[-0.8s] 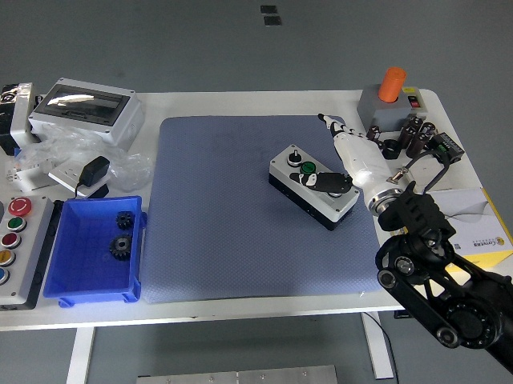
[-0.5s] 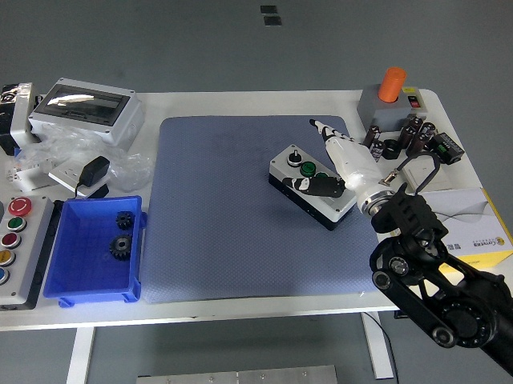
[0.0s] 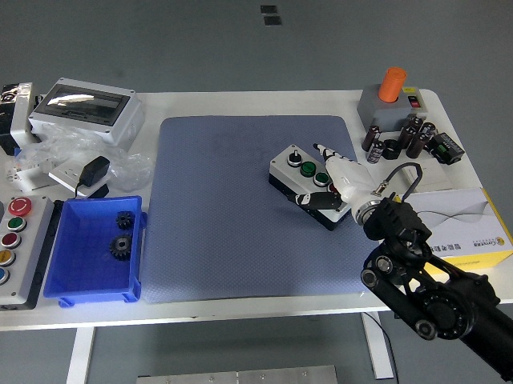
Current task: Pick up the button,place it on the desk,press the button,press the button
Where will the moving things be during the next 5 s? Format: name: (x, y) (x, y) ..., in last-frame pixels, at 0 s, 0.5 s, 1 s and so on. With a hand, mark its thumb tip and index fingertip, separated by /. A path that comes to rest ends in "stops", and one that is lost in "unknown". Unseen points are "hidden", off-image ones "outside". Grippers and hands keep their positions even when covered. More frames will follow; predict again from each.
grey push-button control box: (313, 186) (313, 186) (312, 187) (310, 187) (300, 187) (261, 193) (250, 193) (252, 203) (255, 210) (259, 214) (261, 215)
white and black robot hand: (289, 198)/(314, 146) (289, 199)/(315, 148) (293, 201)/(316, 155) (295, 202)/(316, 161) (287, 203)/(307, 161) (255, 213)/(266, 163) (246, 215)/(247, 163) (251, 224)/(242, 175) (255, 232)/(242, 185) (260, 236)/(245, 190) (261, 237)/(247, 191)

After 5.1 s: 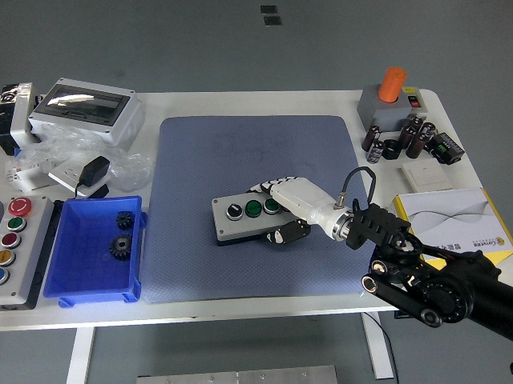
white and black robot hand: (261, 237)/(247, 191) (262, 236)/(248, 189) (262, 234)/(249, 186) (268, 211)/(258, 152) (297, 192)/(286, 130) (311, 191)/(292, 153) (301, 204)/(278, 184) (297, 213)/(273, 192) (294, 187)/(269, 163) (317, 158)/(303, 122) (366, 149)/(366, 103)

